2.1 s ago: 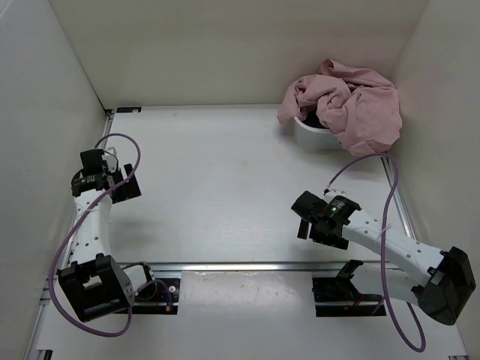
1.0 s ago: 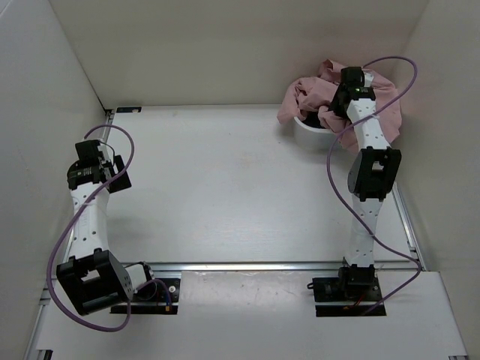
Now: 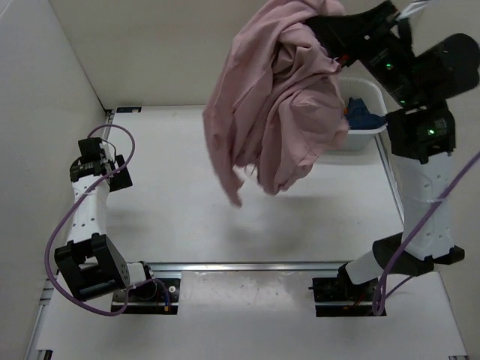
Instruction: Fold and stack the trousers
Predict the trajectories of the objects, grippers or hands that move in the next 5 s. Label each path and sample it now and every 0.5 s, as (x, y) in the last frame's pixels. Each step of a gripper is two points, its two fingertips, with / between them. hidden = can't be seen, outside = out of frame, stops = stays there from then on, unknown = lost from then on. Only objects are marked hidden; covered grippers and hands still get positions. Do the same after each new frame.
pink trousers: (276, 97) (222, 202) (221, 204) (232, 198) (254, 196) (257, 196) (257, 196) (234, 195) (235, 205) (239, 204) (241, 204)
robot's left gripper: (99, 193)/(124, 186) (99, 192)/(124, 185) (154, 205)/(177, 208) (163, 222)/(163, 222) (110, 182)/(135, 180) (108, 226)/(133, 224) (118, 243)/(118, 243) (61, 195)/(61, 195) (79, 195)/(95, 190) (69, 188)/(93, 179) (81, 237)/(99, 226)
robot's right gripper: (306, 16)/(306, 16) (261, 116)/(284, 122) (265, 222)/(289, 222) (282, 216)/(282, 216) (324, 172)/(345, 175) (282, 224)/(304, 216) (282, 252)/(299, 244) (326, 226)/(326, 226) (343, 222)/(343, 222) (356, 210)/(356, 210) (363, 207)/(363, 207)

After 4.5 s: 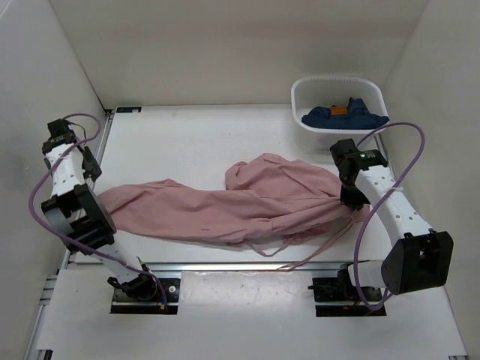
pink trousers: (239, 204) (240, 204) (244, 202) (257, 195) (258, 197) (240, 223) (240, 223) (240, 223) (235, 223) (221, 233) (221, 234)
robot's left gripper: (68, 190)/(92, 181) (82, 236)/(99, 225) (100, 227)/(101, 226) (75, 214)/(75, 214) (71, 213)/(71, 213) (61, 246)/(82, 235) (167, 154)/(190, 157) (237, 170)/(254, 177) (240, 160)/(240, 160) (214, 227)/(228, 237) (240, 155)/(258, 164)
robot's right gripper: (358, 209)/(358, 209) (363, 207)/(363, 207) (365, 207)/(365, 207) (367, 186)/(367, 186) (366, 183)/(366, 183) (372, 205)/(397, 225) (350, 187)/(372, 202) (341, 207)/(356, 219) (345, 210)/(345, 210) (340, 224)/(342, 225) (338, 216)/(356, 226)

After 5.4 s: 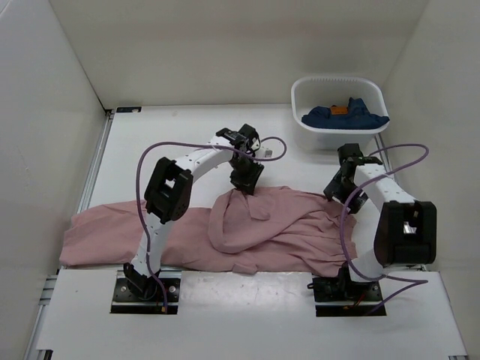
pink trousers: (221, 235) (219, 232) (221, 227) (221, 227) (221, 227) (225, 221) (228, 223) (215, 223) (215, 223) (216, 223) (225, 221)
robot's left gripper: (246, 195)/(252, 197) (248, 175)/(248, 175) (197, 202)/(210, 207) (241, 148)/(261, 160) (265, 174)/(273, 180) (201, 131)/(201, 131) (134, 154)/(134, 154) (100, 198)/(122, 190) (93, 197)/(114, 186) (113, 201)/(116, 199) (102, 180)/(102, 180)
robot's right gripper: (331, 201)/(349, 212) (328, 218)/(328, 218) (335, 221)/(335, 221) (337, 222)/(337, 222) (337, 222)/(337, 222) (358, 220)/(358, 220) (362, 200)/(362, 200) (359, 208)/(378, 224) (354, 191)/(369, 208) (347, 202)/(362, 217) (355, 201)/(355, 201)

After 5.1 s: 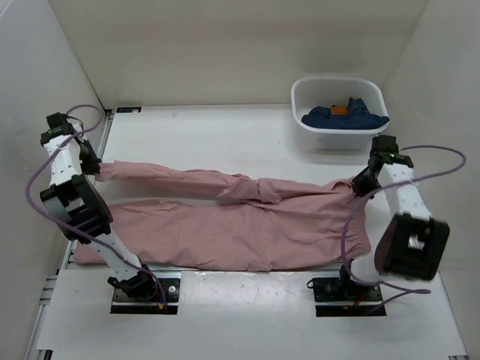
pink trousers: (227, 221) (221, 232) (221, 232) (222, 231) (226, 230) (223, 235) (222, 237) (223, 238) (229, 227) (238, 208) (237, 206)
robot's left gripper: (97, 174)/(97, 174) (92, 242)/(92, 242) (93, 247)/(93, 247) (92, 247)/(92, 247) (72, 222)/(72, 222) (80, 261)/(80, 261) (68, 266)/(78, 257) (66, 247)/(81, 236) (97, 252)/(112, 245) (112, 215)/(126, 212) (112, 217)/(127, 213)
robot's right gripper: (357, 194)/(357, 194) (363, 228)/(378, 249) (369, 184)/(378, 209) (345, 190)/(352, 208) (351, 179)/(351, 179) (360, 230)/(360, 230) (361, 228)/(374, 245) (355, 199)/(366, 208) (331, 235)/(333, 237) (329, 180)/(348, 192) (349, 197)/(365, 216)

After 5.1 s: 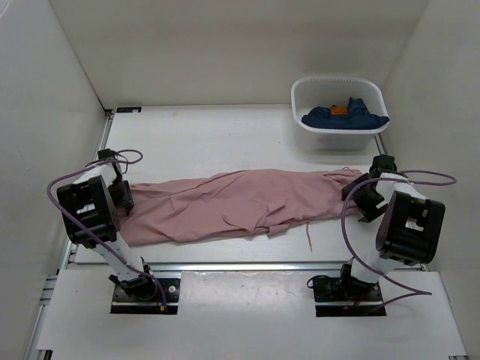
pink trousers: (237, 205) (239, 206) (233, 207) (215, 208) (212, 210) (213, 213) (215, 214) (217, 215) (220, 216) (222, 215) (274, 199)
robot's left gripper: (112, 217)/(127, 214) (114, 220)/(128, 217) (127, 214)/(142, 213) (127, 206)/(142, 206) (126, 206)/(142, 206) (126, 208)/(142, 208) (126, 210)/(142, 209) (126, 210)/(142, 210) (126, 211)/(142, 211) (112, 200)/(132, 196) (152, 204)/(170, 201)
robot's right gripper: (344, 198)/(359, 218) (353, 197)/(353, 197) (289, 163)/(289, 163) (232, 197)/(232, 197) (201, 200)/(219, 185) (272, 218)/(272, 218) (271, 196)/(280, 196) (292, 235)/(292, 235) (288, 205)/(311, 210) (291, 224)/(299, 228) (319, 163)/(319, 163)

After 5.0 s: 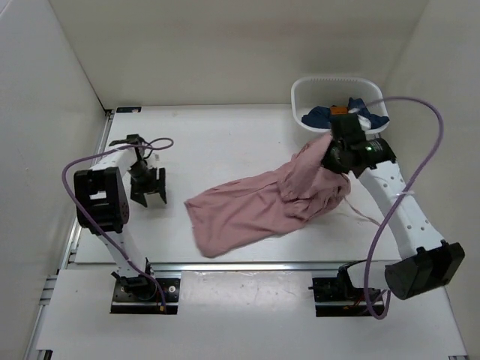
pink trousers: (275, 199) (270, 214) (276, 220) (283, 222) (286, 223) (287, 219) (271, 211) (256, 201) (252, 197) stops
robot's left gripper: (148, 206)/(166, 202) (187, 210)/(204, 205) (214, 226)/(232, 227) (231, 217)/(231, 217) (228, 212)/(246, 213) (240, 222)/(240, 222) (233, 186)/(233, 186) (215, 177)/(218, 178) (177, 135)/(190, 137) (206, 212)/(214, 215) (202, 177)/(222, 186)
robot's right gripper: (326, 166)/(326, 166) (259, 202)/(260, 202) (278, 192)/(279, 192) (292, 195)/(293, 195) (294, 190)/(295, 190) (295, 191)/(295, 191) (263, 187)/(263, 187) (207, 191)/(226, 180) (260, 188)/(260, 188) (283, 208)/(283, 208) (272, 175)/(298, 180)

